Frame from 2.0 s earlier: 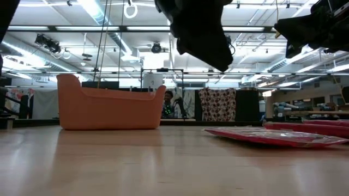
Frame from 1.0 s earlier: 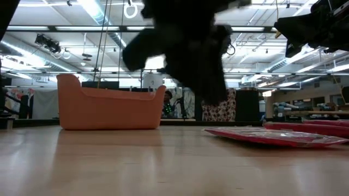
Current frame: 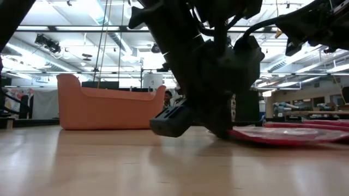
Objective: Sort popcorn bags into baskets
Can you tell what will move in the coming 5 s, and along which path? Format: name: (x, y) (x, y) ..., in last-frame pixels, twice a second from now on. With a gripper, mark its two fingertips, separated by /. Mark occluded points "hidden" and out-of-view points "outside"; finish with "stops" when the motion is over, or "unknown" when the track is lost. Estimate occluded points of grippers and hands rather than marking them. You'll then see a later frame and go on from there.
orange plastic basket: (111, 106) (111, 106) (111, 106) (109, 106) (105, 107) stops
red popcorn bag: (286, 135) (236, 99) (172, 69) (122, 71) (105, 90) hidden hidden hidden hidden hidden hidden
robot's left gripper: (229, 136)/(225, 141) (203, 92)/(203, 92) (141, 53)/(141, 53) (104, 71)/(104, 71) (90, 93)/(91, 95) (103, 78)/(103, 83) (128, 65)/(126, 63) (140, 25)/(135, 19) (144, 22)/(139, 16) stops
robot's right gripper: (279, 18)/(276, 21) (279, 18)/(276, 21) (279, 18)/(276, 21) (281, 11)/(277, 16) (276, 16)/(273, 21) (280, 13)/(276, 18) (284, 71)/(284, 73) (315, 90)/(315, 91) outside outside outside

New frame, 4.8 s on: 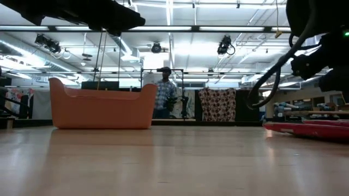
red popcorn bag: (335, 124) (342, 121) (346, 115) (336, 94) (294, 66) (232, 51) (206, 43) (190, 36) (171, 32) (150, 30) (125, 33)
robot's left gripper: (145, 21)/(142, 17) (144, 24)/(141, 21) (144, 24)/(141, 21) (144, 24)/(140, 20) outside (135, 22)/(128, 15) (152, 26)/(143, 15) (148, 14)/(143, 9) (147, 24)/(146, 23) (135, 22)/(135, 21) (118, 18)/(119, 18)
robot's right gripper: outside outside outside outside (270, 52)/(270, 52) (215, 29)/(214, 30) outside/(182, 0) outside (220, 15)/(219, 23) (244, 43)/(245, 41) (240, 51)/(243, 47)

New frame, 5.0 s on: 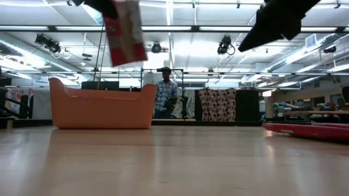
red popcorn bag: (125, 33) (97, 65) (100, 83) (110, 87) (110, 93) stops
red popcorn bag: (315, 132) (315, 132) (315, 132) (315, 132) (315, 132) (315, 132) (315, 132) (315, 131) (314, 131) (314, 131) (299, 102)
robot's left gripper: (118, 18)/(119, 18) (96, 52)/(98, 52) (97, 78)/(99, 78) (118, 83)/(124, 82) (122, 80)/(126, 79) (132, 69)/(134, 66) (147, 46)/(145, 41) (144, 42)/(140, 38) (144, 42)/(140, 38) (144, 43)/(140, 38) (148, 46)/(144, 43)
robot's right gripper: (240, 51)/(243, 47) (246, 69)/(249, 64) (243, 71)/(246, 66) (243, 72)/(246, 67) (243, 72)/(246, 67) (247, 77)/(249, 72) (283, 108)/(284, 105) (291, 121)/(296, 116) (302, 139)/(306, 130) (305, 133)/(305, 133) (290, 105)/(290, 105)

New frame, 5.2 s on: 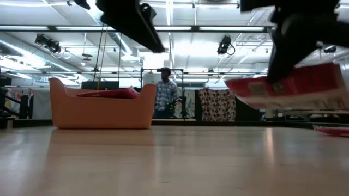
red popcorn bag: (292, 88) (263, 66) (239, 50) (213, 41) (188, 31) (145, 22) (116, 48) (113, 74) (113, 78) (115, 91) (115, 91)
robot's left gripper: (161, 52)/(155, 50) (194, 47)/(189, 48) (193, 48)/(184, 50) (191, 47)/(187, 48) (170, 47)/(169, 48) (125, 17)/(125, 18) (100, 46)/(100, 48) (100, 71)/(100, 73) (107, 69)/(106, 75) (111, 45)/(111, 42) (122, 82)/(124, 85)
robot's right gripper: (270, 81)/(270, 81) (247, 54)/(247, 54) (225, 31)/(225, 31) (212, 15)/(212, 15) outside outside outside outside outside (276, 36)/(271, 41) (313, 77)/(307, 76)

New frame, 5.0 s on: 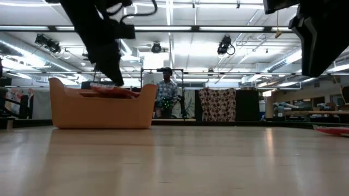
red popcorn bag: (338, 131) (338, 131) (338, 131) (338, 131) (339, 130) (341, 126) (342, 119) (342, 125) (342, 126) (343, 118) (340, 124)
robot's left gripper: (122, 82)/(124, 85) (102, 87)/(102, 95) (85, 68)/(86, 74) (90, 62)/(88, 66) (90, 62)/(88, 66) (90, 62)/(88, 66) (91, 62)/(88, 66) (96, 61)/(94, 64) (97, 61)/(94, 64) (97, 61)/(94, 64) (102, 61)/(99, 63)
robot's right gripper: (313, 77)/(307, 76) (313, 76)/(306, 76) outside/(348, 99) outside outside outside outside outside outside outside outside

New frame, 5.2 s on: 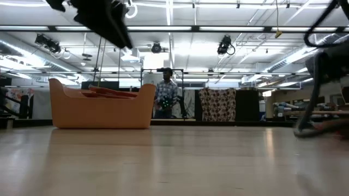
red popcorn bag: (339, 127) (303, 73) (270, 67) (248, 68) (225, 68) (195, 57) (166, 57) (137, 69) (109, 80) (112, 86) (113, 88)
robot's left gripper: (128, 51)/(122, 51) (169, 35)/(161, 33) (202, 32)/(192, 44) (200, 38)/(191, 51) (187, 52)/(182, 60) (177, 52)/(176, 54) (137, 22)/(136, 24) (108, 34)/(108, 35) (98, 69)/(97, 71) (104, 86)/(103, 90) (93, 76)/(90, 81)
robot's right gripper: outside (302, 65)/(302, 65) (259, 50)/(259, 50) (221, 55)/(221, 55) (207, 45)/(207, 45) (211, 16)/(211, 24) outside (247, 13)/(247, 16) (246, 13)/(246, 16) (240, 14)/(240, 17) (240, 14)/(240, 17)

